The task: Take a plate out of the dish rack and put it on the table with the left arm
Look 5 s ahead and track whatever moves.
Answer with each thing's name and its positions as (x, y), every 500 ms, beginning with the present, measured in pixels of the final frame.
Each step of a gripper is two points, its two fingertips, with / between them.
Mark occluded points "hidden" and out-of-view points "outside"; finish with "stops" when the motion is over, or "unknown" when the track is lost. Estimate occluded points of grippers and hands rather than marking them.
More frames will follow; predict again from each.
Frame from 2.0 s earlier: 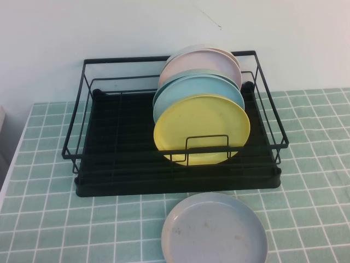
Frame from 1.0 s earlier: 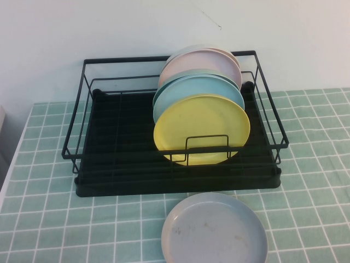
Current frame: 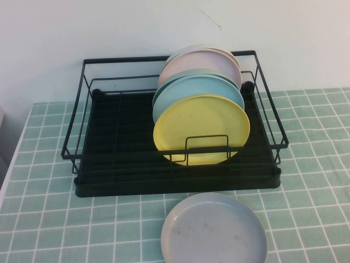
yellow plate: (201, 129) (201, 129) (201, 129) (201, 129) (201, 129) (201, 129) (202, 129) (206, 112) (217, 71) (203, 165) (204, 204)
robot's left gripper: outside outside outside (80, 63)/(80, 63) (162, 96)/(166, 100) (190, 85)/(203, 100) (188, 103)/(200, 117) (186, 92)/(192, 99) (184, 35)/(190, 39) (151, 140)/(157, 140) (150, 215)/(154, 213)

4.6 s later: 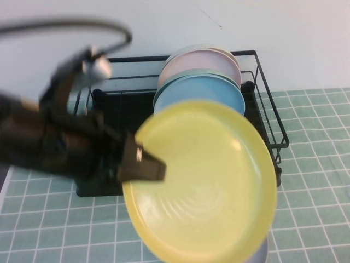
yellow plate: (200, 184) (205, 209) (211, 234) (215, 246) (217, 239) (219, 243) (220, 248) stops
grey plate: (214, 236) (216, 240) (218, 244) (219, 248) (219, 249) hidden hidden hidden hidden hidden hidden
robot's left gripper: (157, 173)/(163, 173) (150, 216)/(154, 214) (166, 243)/(170, 240) (179, 262)/(192, 252) (187, 237)/(201, 227) (161, 208)/(172, 198) (143, 143)/(143, 143) (39, 115)/(40, 115) (0, 104)/(1, 104) outside outside

